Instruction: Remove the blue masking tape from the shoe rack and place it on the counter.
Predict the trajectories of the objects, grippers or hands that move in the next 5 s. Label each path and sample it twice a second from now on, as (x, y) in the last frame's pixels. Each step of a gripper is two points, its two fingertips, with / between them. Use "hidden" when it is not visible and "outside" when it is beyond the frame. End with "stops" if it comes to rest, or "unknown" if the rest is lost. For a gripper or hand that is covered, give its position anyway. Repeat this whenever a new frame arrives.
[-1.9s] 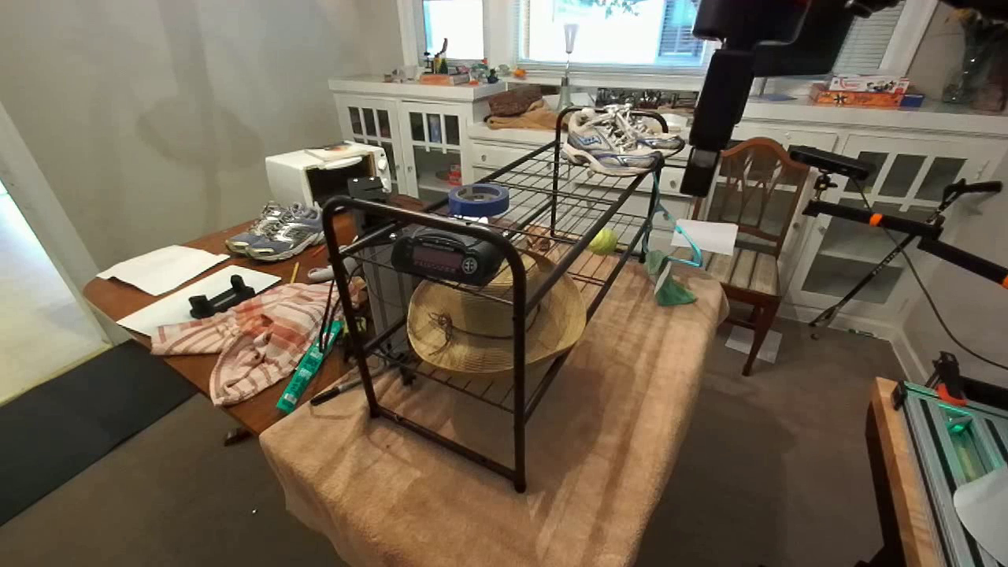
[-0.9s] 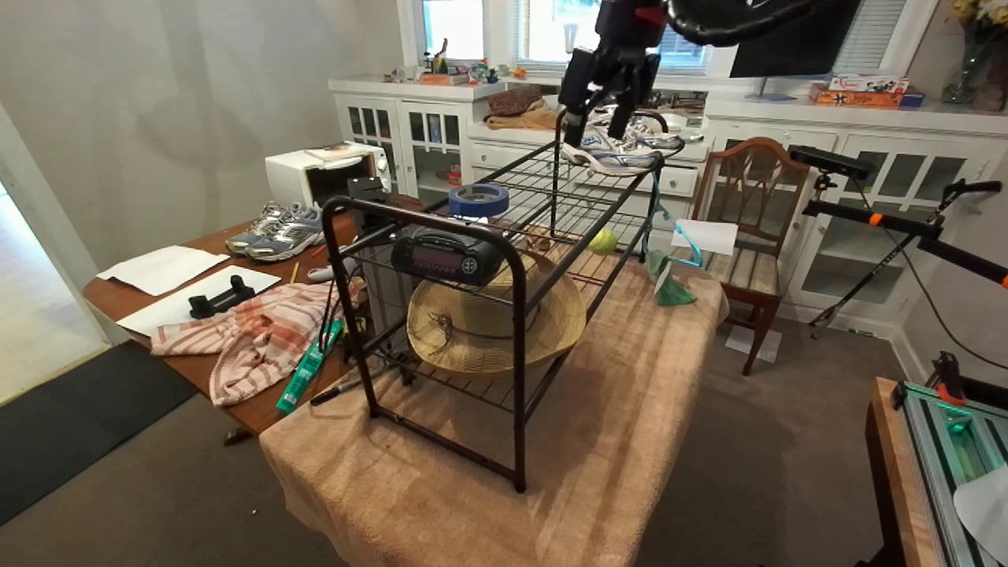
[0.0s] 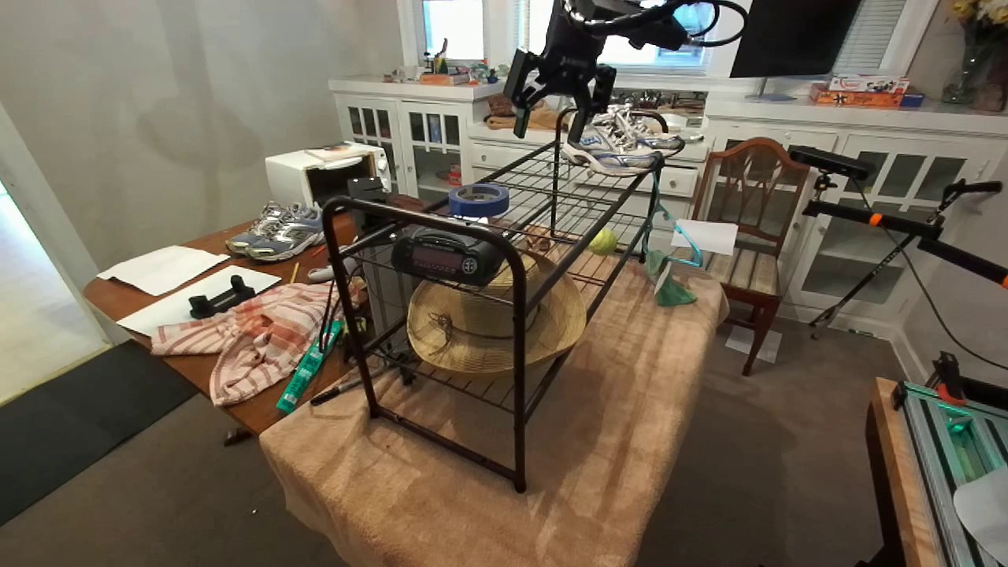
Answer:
blue masking tape roll: (479, 200) (479, 200) (479, 200) (479, 200) (479, 200) (478, 200) (474, 197) (462, 168) (496, 135) (566, 147) (654, 191)
gripper: (572, 141)/(522, 138) (565, 154)/(515, 153) (545, 168)/(496, 169) (543, 175)/(494, 176) (536, 188)/(489, 190) (523, 198)/(491, 199) (506, 199)/(495, 199) (491, 172)/(481, 171) (533, 140)/(521, 138) (602, 153)/(590, 151) (697, 206)/(684, 203)

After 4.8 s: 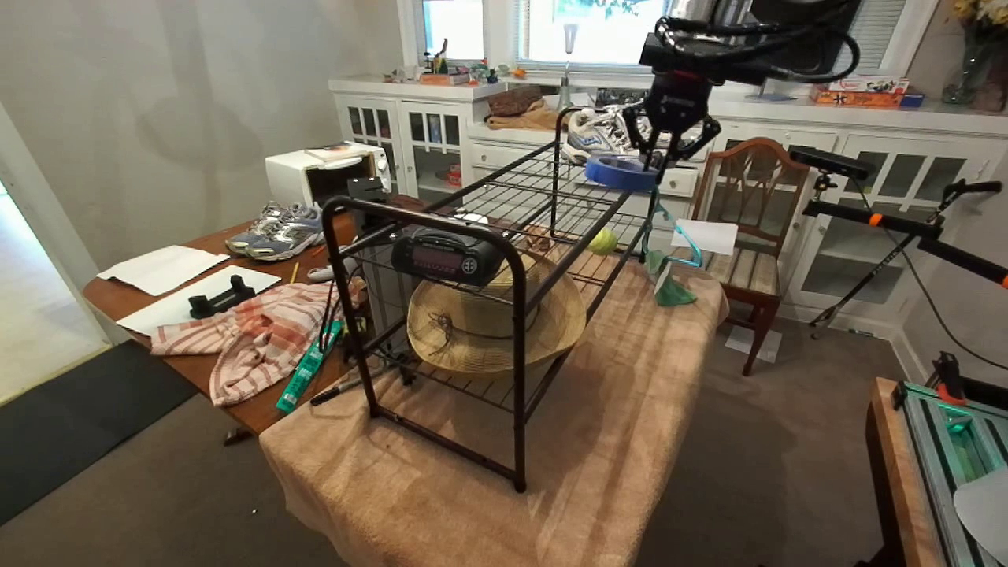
blue masking tape roll: (621, 173) (696, 215) (676, 228) (653, 261) (645, 283) (637, 305) (631, 324) (629, 338) (625, 343) (617, 351) (617, 353)
gripper: (656, 182)/(644, 179) (733, 226)/(722, 222) (701, 243)/(691, 239) (684, 271)/(673, 268) (688, 289)/(678, 288) (666, 311)/(656, 310) (657, 323)/(648, 323) (656, 337)/(647, 338) (652, 342)/(643, 343) (645, 342)/(632, 343) (644, 330)/(609, 332)

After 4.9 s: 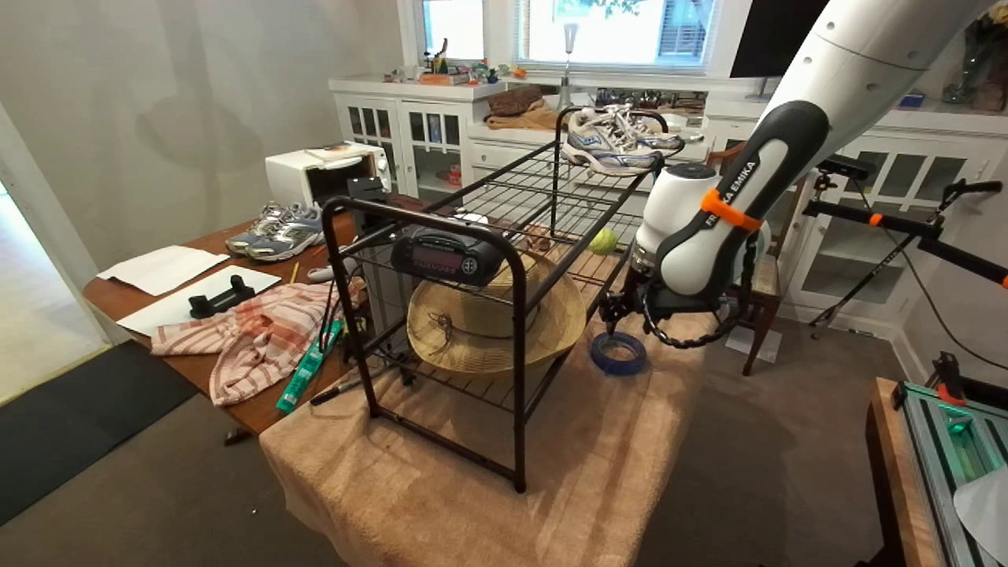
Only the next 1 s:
gripper: (643, 331)/(610, 333) (646, 316)/(605, 318) (674, 312)/(633, 320)

